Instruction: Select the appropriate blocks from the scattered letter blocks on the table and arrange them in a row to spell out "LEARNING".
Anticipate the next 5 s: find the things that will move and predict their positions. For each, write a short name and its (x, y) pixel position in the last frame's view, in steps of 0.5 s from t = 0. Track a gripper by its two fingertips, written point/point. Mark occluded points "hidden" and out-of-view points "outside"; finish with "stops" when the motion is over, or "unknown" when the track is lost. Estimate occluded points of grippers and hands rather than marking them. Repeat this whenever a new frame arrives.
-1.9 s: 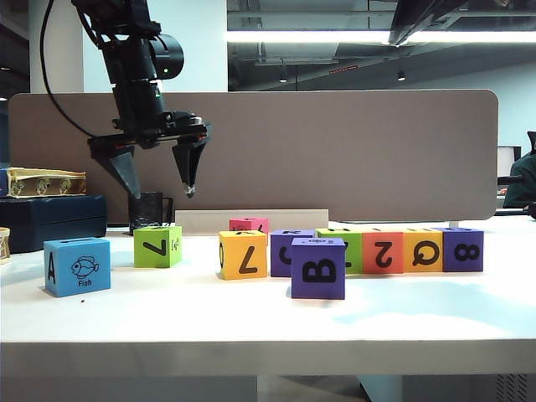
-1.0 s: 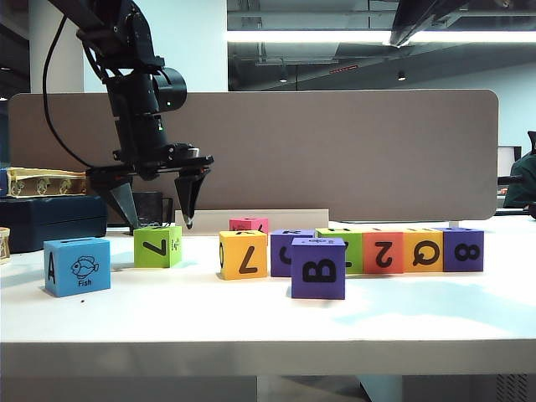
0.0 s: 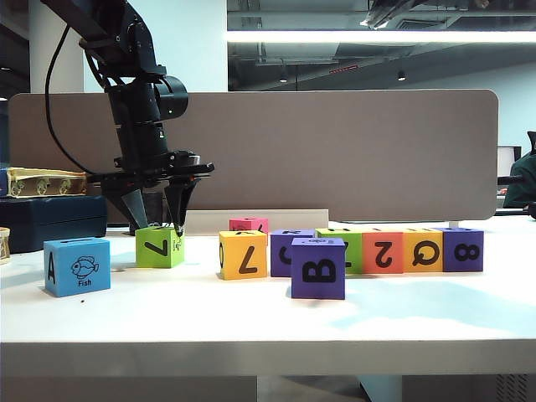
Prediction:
green block marked 7: (160, 247) (163, 250) (191, 247) (202, 246) (201, 253) (204, 254) (208, 254) stops
robot's left gripper: (148, 238)/(180, 236) (151, 243)/(183, 237) (176, 241)/(209, 232) (190, 238)/(223, 231) (188, 238)/(232, 230) (188, 241)/(233, 230) (190, 242)/(236, 228) (144, 161)/(185, 161) (135, 157)/(175, 158) (91, 145)/(132, 149) (46, 169)/(86, 175)

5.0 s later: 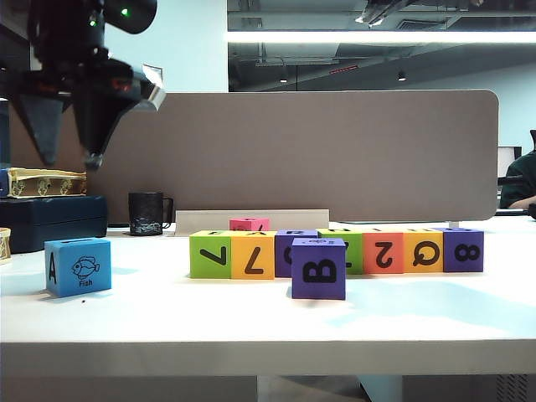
blue block marked A: (77, 266) (77, 266) (77, 266) (77, 266) (77, 266) (104, 261) (137, 251) (152, 249) (161, 248) (168, 251) (171, 253)
robot's left gripper: (48, 165)/(89, 171) (64, 207)/(96, 220) (58, 229)/(89, 249) (67, 249)/(95, 269) (71, 252)/(91, 265) (98, 250)/(129, 256) (123, 240)/(157, 241) (141, 241)/(176, 238) (145, 240)/(181, 237) (144, 243)/(188, 237) (157, 194)/(199, 188)

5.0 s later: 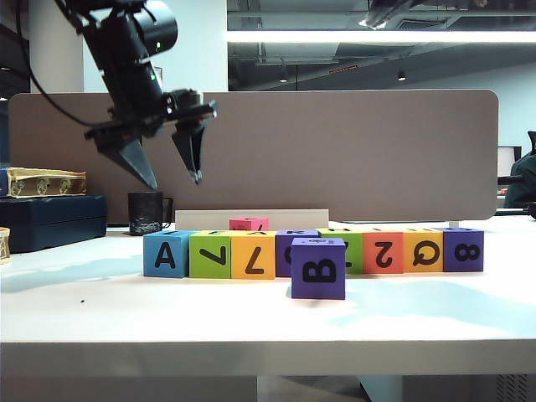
green block marked 7: (211, 254) (211, 254) (211, 254) (211, 254) (211, 254) (211, 254) (224, 254) stops
blue block marked A: (171, 253) (171, 253) (171, 253) (171, 253) (171, 253) (172, 254) (183, 254) stops
yellow block marked 7: (253, 255) (253, 255) (253, 255) (253, 255) (253, 255) (253, 255) (266, 255) stops
purple block marked R: (296, 253) (296, 253) (296, 253) (296, 253) (296, 253) (296, 253) (308, 252) stops
green block marked 7: (339, 251) (339, 251) (339, 251) (339, 251) (339, 251) (339, 251) (348, 251) stops
red-orange block marked 2: (379, 251) (379, 251) (379, 251) (379, 251) (379, 251) (379, 251) (388, 251) stops
yellow block marked Q: (419, 250) (419, 250) (419, 250) (419, 250) (419, 250) (419, 250) (427, 250) stops
purple block marked 8: (458, 250) (458, 250) (458, 250) (458, 250) (458, 250) (458, 250) (468, 250) stops
robot's left gripper: (155, 189)/(197, 183) (107, 182)/(136, 188) (85, 204)/(114, 210) (91, 232)/(100, 234) (99, 264)/(107, 265) (130, 269)/(137, 268) (148, 269)/(155, 268) (123, 268)/(130, 268) (131, 230)/(139, 230) (176, 198)/(181, 197) (171, 144)/(173, 143)
robot's right gripper: (369, 28)/(369, 28) (391, 99)/(391, 99) (417, 127)/(417, 127) (467, 149)/(467, 149) (486, 198)/(486, 198) (487, 208)/(487, 208) (488, 208)/(488, 208) (475, 208)/(475, 208) (399, 159)/(399, 159) (344, 118)/(344, 118) (347, 86)/(347, 86)

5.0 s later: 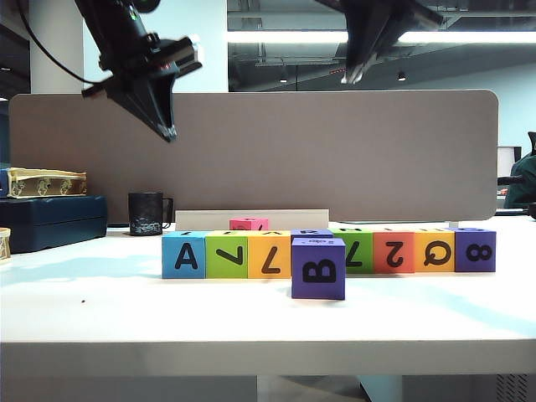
robot's left gripper: (170, 140)/(172, 140) (184, 73)/(185, 73) (175, 61)/(177, 60) (180, 59)/(181, 59) (181, 59)/(182, 58) (188, 55)/(189, 54) (189, 55)/(190, 54) (189, 55)/(190, 54) stops
robot's right gripper: (347, 81)/(347, 81) (372, 17)/(372, 17) (376, 9)/(376, 9) (376, 8)/(376, 8) (376, 9)/(376, 9) (419, 15)/(419, 15) outside outside outside stops

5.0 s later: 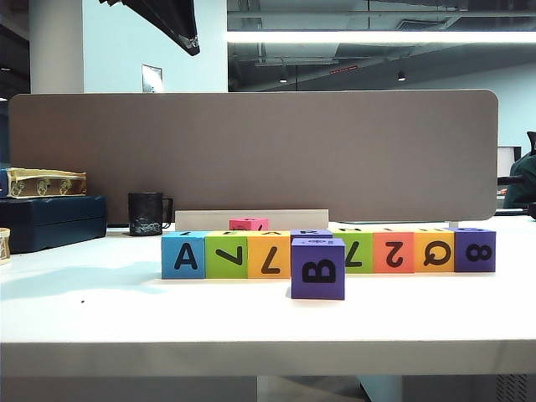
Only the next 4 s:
robot's left gripper: (192, 53)/(194, 52) (179, 54)/(181, 53) outside (77, 8)/(79, 8) outside outside outside outside outside

